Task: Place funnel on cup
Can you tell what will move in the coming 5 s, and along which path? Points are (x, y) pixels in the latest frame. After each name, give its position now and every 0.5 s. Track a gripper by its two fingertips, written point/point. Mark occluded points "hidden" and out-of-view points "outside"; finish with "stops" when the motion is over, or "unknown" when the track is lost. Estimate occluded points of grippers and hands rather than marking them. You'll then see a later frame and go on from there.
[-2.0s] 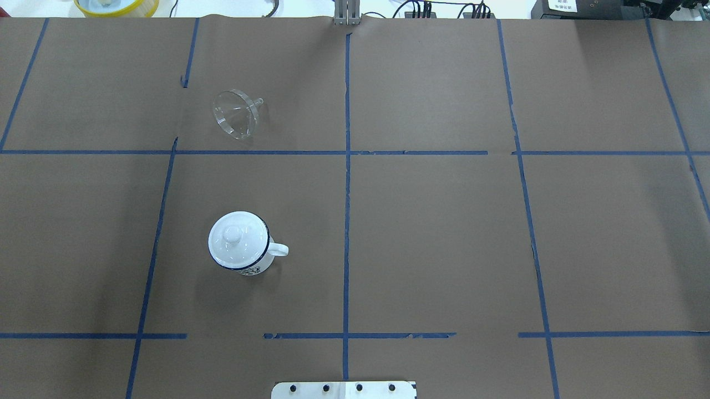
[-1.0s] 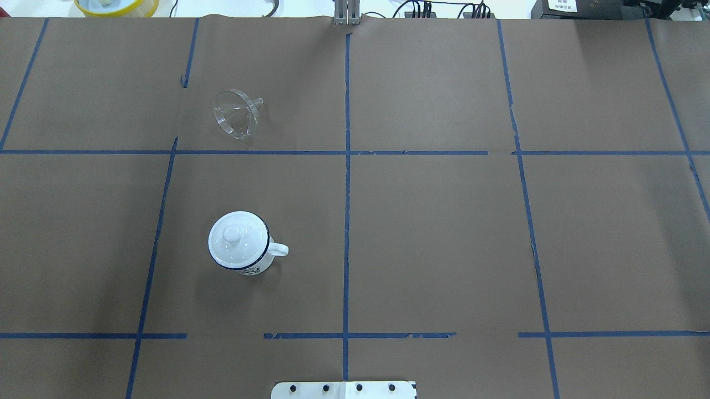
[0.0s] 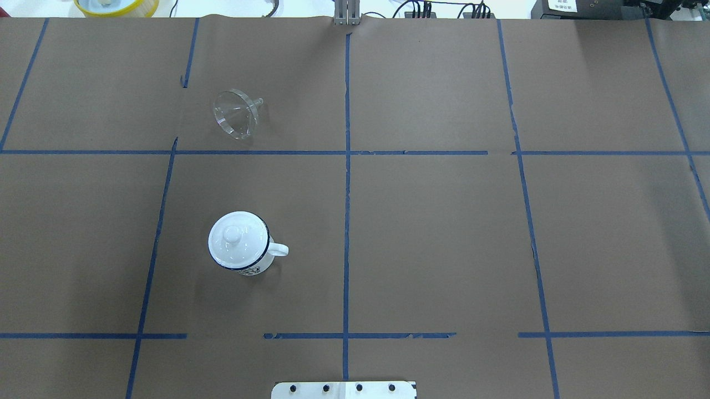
white round lid with knob: (237, 239) (237, 239) (237, 239) (237, 239) (237, 239) (237, 239) (229, 228) (220, 215) (200, 204) (154, 220) (178, 241)
robot's left gripper: outside (8, 164)/(58, 148) (153, 210)/(201, 190) (196, 225)/(239, 210) (211, 238)/(249, 224) (215, 239)/(247, 227) (222, 238)/(243, 230) (220, 225)/(238, 218) (166, 201)/(186, 193) (141, 223)/(159, 217) (164, 241)/(180, 234)

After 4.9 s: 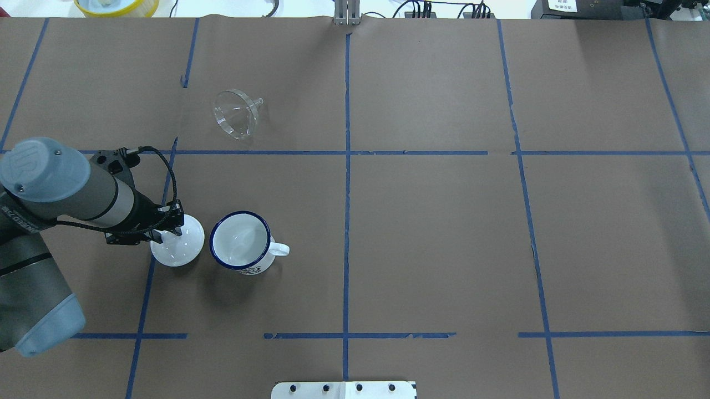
clear glass funnel: (237, 114) (237, 114) (237, 114) (237, 114) (237, 114) (237, 114) (237, 114) (235, 112) (225, 87) (206, 104) (222, 197)
robot's left gripper: (162, 239)/(178, 232) (168, 245)/(188, 237) (155, 193)/(194, 171) (197, 124)/(214, 89) (216, 107)/(225, 71) (223, 108)/(231, 76) (230, 105)/(237, 79) (237, 91)/(237, 89) (229, 61)/(230, 59) (220, 75)/(221, 73) (239, 164)/(241, 162)

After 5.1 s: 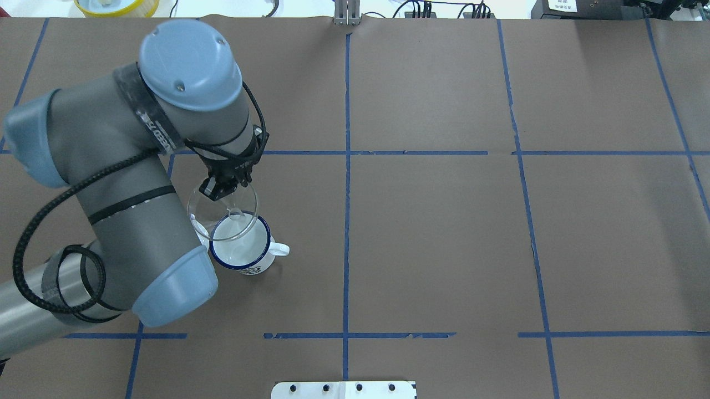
clear glass funnel: (224, 211) (233, 234) (235, 237) stops
robot's left gripper: (242, 177)/(243, 175) (247, 208)/(249, 207) (248, 216)/(249, 214) (251, 217)/(252, 216) (253, 219)/(255, 217) (254, 219)/(256, 218) (255, 220)/(257, 219) (254, 221)/(259, 218) (243, 228)/(271, 208) (198, 177)/(246, 159) (69, 109)/(125, 107)

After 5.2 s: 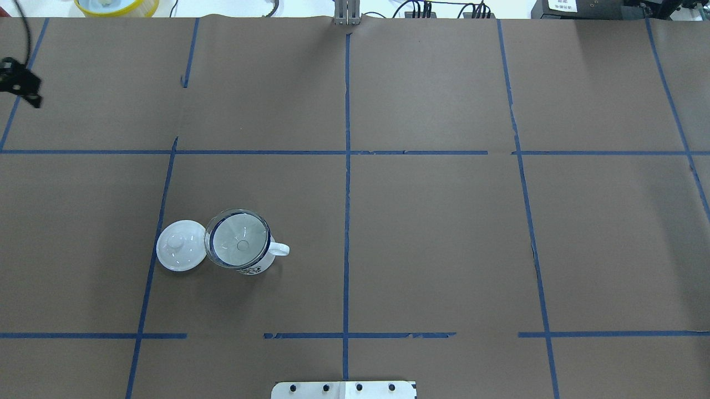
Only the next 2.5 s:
robot's left gripper: outside/(44, 105) outside outside outside outside outside

